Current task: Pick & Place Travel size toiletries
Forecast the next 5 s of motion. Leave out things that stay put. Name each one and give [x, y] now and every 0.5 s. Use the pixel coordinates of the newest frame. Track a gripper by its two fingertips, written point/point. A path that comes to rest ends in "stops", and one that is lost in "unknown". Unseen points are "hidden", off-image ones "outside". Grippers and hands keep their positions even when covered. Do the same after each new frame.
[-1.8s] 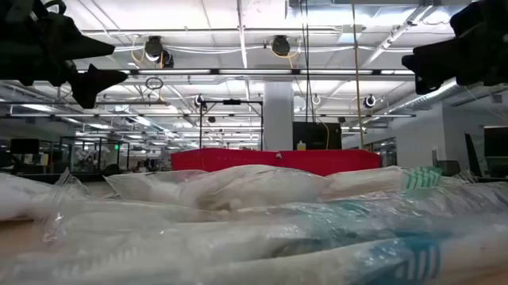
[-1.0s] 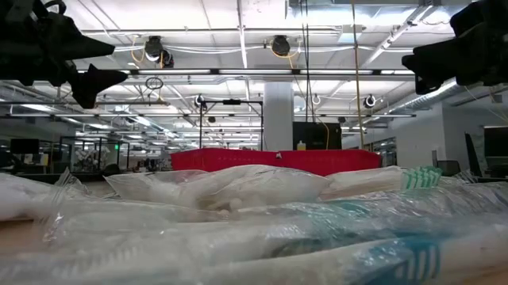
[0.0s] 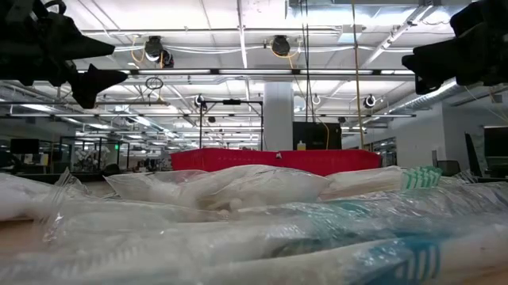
robot's right gripper: [413, 63]/[403, 70] [413, 63]/[403, 70] [413, 63]/[403, 70] [413, 63]/[403, 70] [413, 63]/[403, 70] [412, 57]/[403, 65] [411, 37]/[402, 50] outside/[407, 22] outside outside outside

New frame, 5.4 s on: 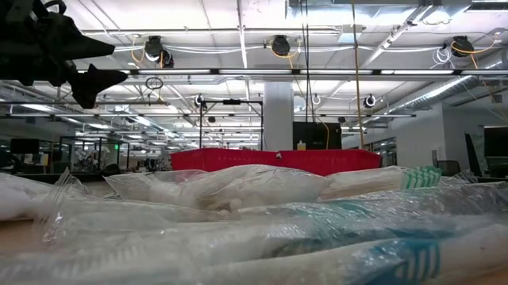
dark blue disposable razor: hidden hidden hidden hidden hidden hidden [469, 85] [389, 90] [318, 97] [305, 112] [310, 134]
robot's right gripper: outside outside outside outside outside outside [485, 71]/[478, 76] [374, 78]/[371, 80] [325, 99]/[325, 100] [312, 110]/[314, 111] [320, 140]/[321, 141]

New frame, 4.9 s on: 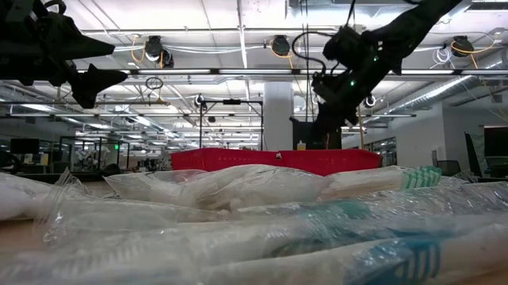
dark blue disposable razor: [310, 131] [310, 143] hidden hidden hidden hidden hidden hidden hidden hidden hidden
robot's right gripper: [318, 133]/[320, 134] [320, 143]/[322, 144] [319, 141]/[324, 143] [346, 104]/[348, 110] [466, 100]/[462, 109] outside outside outside outside outside outside

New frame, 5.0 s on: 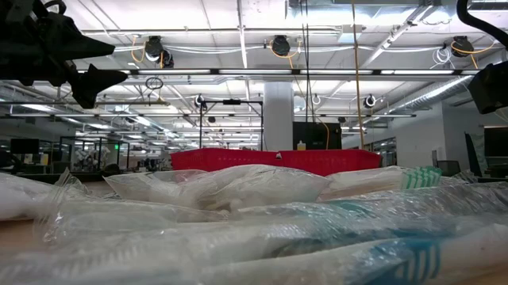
dark blue disposable razor: hidden [486, 146] [484, 140] [452, 121] [402, 94] [344, 86] [308, 82] [295, 92] [297, 106] [304, 133] [312, 147]
robot's right gripper: outside outside outside [491, 114]/[489, 116] [416, 90]/[414, 93] [357, 89]/[357, 91] [316, 90]/[317, 91] [307, 100]/[308, 100] [315, 108]/[315, 108] [326, 141]/[326, 141] [337, 151]/[337, 151]

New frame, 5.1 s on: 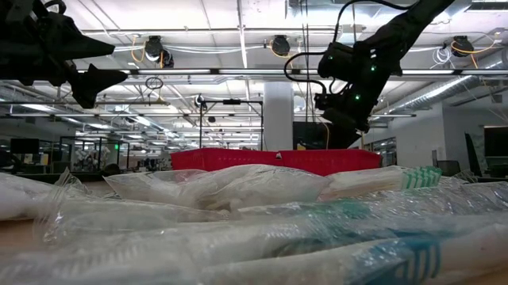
robot's right gripper: [337, 151]/[338, 152] [334, 151]/[339, 151] [343, 112]/[344, 115] [464, 63]/[439, 78] outside outside outside/[500, 119] outside outside outside outside

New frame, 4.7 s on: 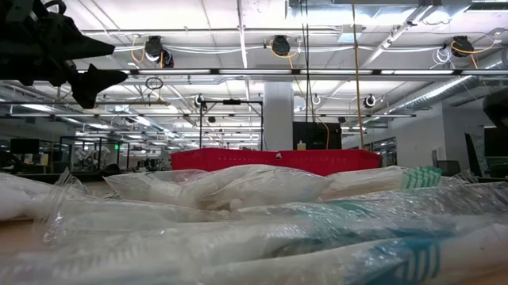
robot's right gripper: outside outside outside outside outside outside outside/[503, 171] outside outside outside outside

